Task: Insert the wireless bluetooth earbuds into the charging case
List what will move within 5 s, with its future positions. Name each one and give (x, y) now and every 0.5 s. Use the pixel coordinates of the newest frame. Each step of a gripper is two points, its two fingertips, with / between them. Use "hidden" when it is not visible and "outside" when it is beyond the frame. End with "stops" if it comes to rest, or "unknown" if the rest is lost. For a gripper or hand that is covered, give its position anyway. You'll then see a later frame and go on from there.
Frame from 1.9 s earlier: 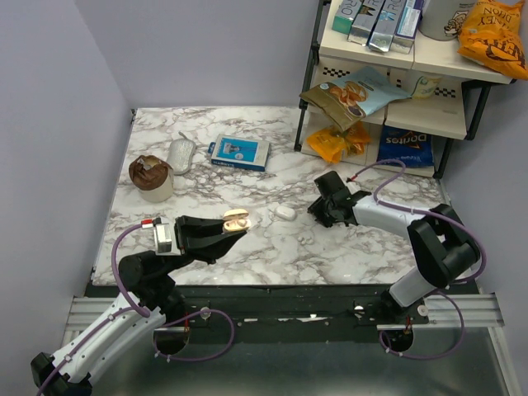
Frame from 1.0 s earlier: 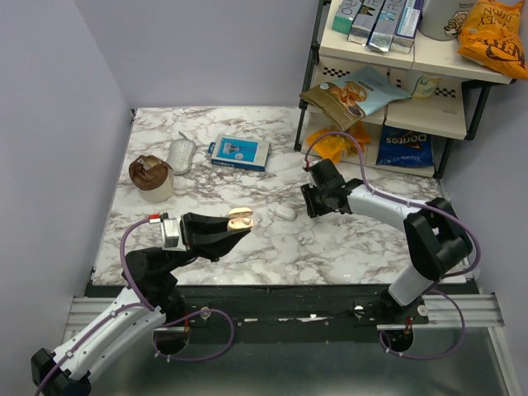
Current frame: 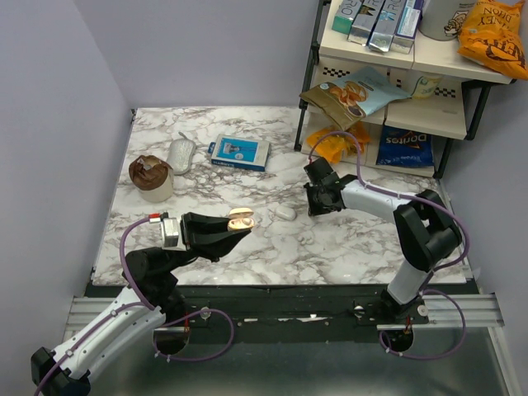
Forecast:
beige charging case: (241, 219) (241, 220) (242, 220) (246, 219) (244, 219) (244, 219) (244, 220) (247, 219) (264, 201) (277, 186) (285, 182)
beige earbud: hidden hidden hidden hidden hidden hidden hidden hidden (316, 176) (314, 175) (299, 179)
robot's left gripper: (248, 220)/(250, 228) (248, 221)/(250, 228) (248, 221)/(250, 229) (252, 220)/(254, 227) (251, 220)/(253, 228) (251, 221)/(253, 228) (251, 221)/(253, 229) (253, 220)/(255, 227) (269, 202)/(272, 209) (282, 185)/(286, 193) (290, 180)/(294, 188)
robot's right gripper: (310, 214)/(313, 214) (304, 214)/(312, 219) (308, 208)/(317, 208) (301, 219)/(313, 215) (301, 222)/(311, 218) (303, 223)/(309, 221) (304, 222)/(307, 221) (308, 202)/(312, 201) (316, 179)/(318, 178) (313, 177)/(314, 174) (298, 181)/(298, 178)

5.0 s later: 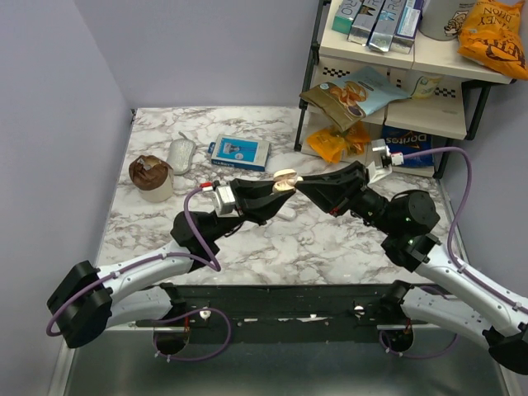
beige earbud: (299, 179) (289, 176) (285, 175) hidden hidden (285, 177) (286, 177) (287, 176) (285, 178) (284, 180) (285, 182)
robot's right gripper: (298, 181)/(298, 178) (290, 175)/(291, 172) (284, 177)/(286, 174) (282, 175)/(284, 172) (282, 176)/(284, 173) (283, 178)/(286, 175) (284, 182)/(292, 175) (291, 178)/(303, 171) (293, 172)/(306, 164) (284, 174)/(296, 166) (311, 157)/(323, 150)

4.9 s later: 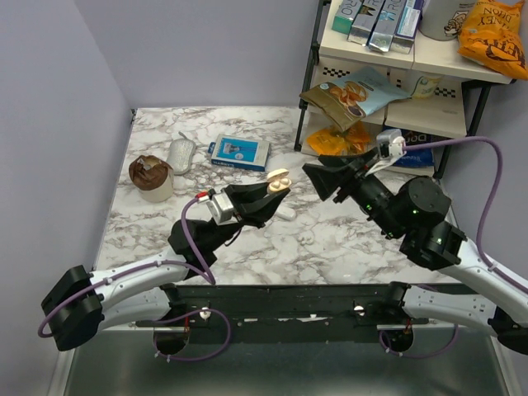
beige charging case: (279, 181) (281, 190) (284, 199) (286, 204) (276, 194) hidden hidden hidden (256, 200) hidden hidden
robot's left gripper: (284, 180)/(289, 187) (290, 202)/(293, 210) (292, 203)/(294, 212) (291, 200)/(294, 208) (281, 190)/(285, 193) (267, 189)/(271, 188) (261, 199)/(265, 197) (254, 199)/(266, 196) (230, 196)/(253, 191) (255, 208)/(280, 209) (272, 209)/(296, 215)
robot's right gripper: (304, 164)/(318, 156) (291, 160)/(292, 159) (285, 183)/(287, 181) (288, 192)/(290, 189) (308, 191)/(321, 186) (310, 206)/(323, 200) (310, 206)/(323, 200) (310, 206)/(323, 200) (310, 208)/(324, 203) (321, 201)/(336, 197) (325, 202)/(340, 198)

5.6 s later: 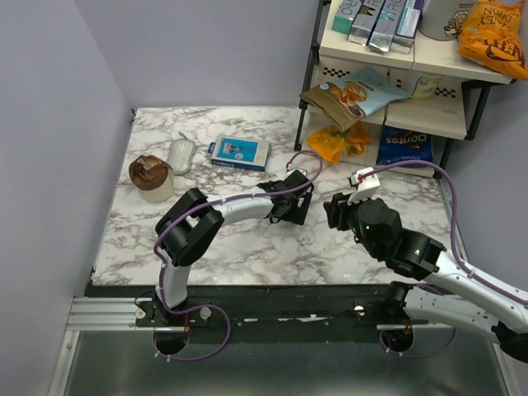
robot's left gripper: (275, 211)/(299, 218) (275, 212)/(296, 219) (275, 211)/(296, 219) (276, 211)/(293, 218) (270, 201)/(287, 210) (270, 211)/(283, 229) stops
robot's right gripper: (325, 202)/(340, 198) (324, 202)/(339, 198) (324, 203)/(339, 199) (325, 203)/(340, 199) (327, 186)/(344, 183) (285, 209)/(302, 198) (273, 216)/(288, 203) (273, 219)/(289, 207) (278, 213)/(295, 202) (289, 205)/(306, 193) (275, 213)/(286, 205)

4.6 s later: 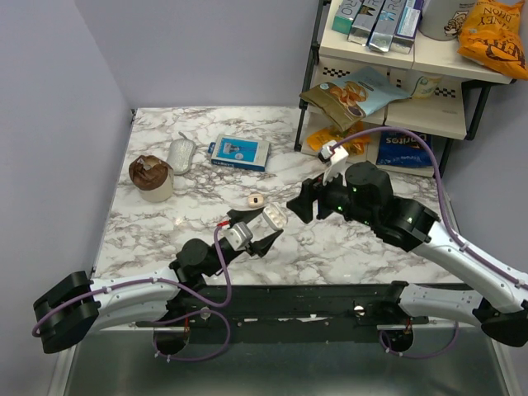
white charging case: (275, 217) (272, 217) (273, 215) (285, 210) (294, 212) (291, 215) (289, 218) (288, 219) (287, 219) (284, 219) (276, 219)
robot's left gripper: (269, 209)/(283, 228) (268, 209)/(283, 228) (268, 206)/(283, 224) (266, 197)/(288, 218) (285, 207)/(286, 231) (293, 220)/(287, 240) (294, 218)/(292, 241) (296, 216)/(295, 234) (296, 223)/(295, 230) (292, 222)/(292, 229) (286, 222)/(288, 229)
robot's right gripper: (287, 204)/(304, 192) (275, 212)/(284, 206) (281, 209)/(281, 209) (293, 203)/(293, 203) (304, 203)/(304, 203) (296, 207)/(296, 207) (295, 209)/(295, 209) (293, 214)/(293, 214) (293, 211)/(293, 211) (291, 220)/(297, 205) (308, 199)/(321, 189)

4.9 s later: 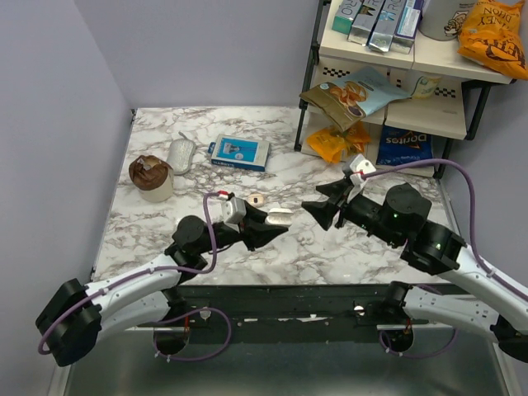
white charging case: (279, 218) (266, 226) stops
robot's left gripper: (286, 219)/(288, 226) (272, 227)/(276, 233) stops
robot's right gripper: (303, 201)/(316, 187) (307, 237)/(315, 234) (303, 232)/(310, 230) (305, 235)/(311, 232) (301, 241)/(308, 237) (302, 237)/(310, 233) (302, 238)/(310, 234) (297, 239)/(304, 235) (296, 243)/(300, 240) (295, 242)/(301, 238) (299, 239)/(299, 239)

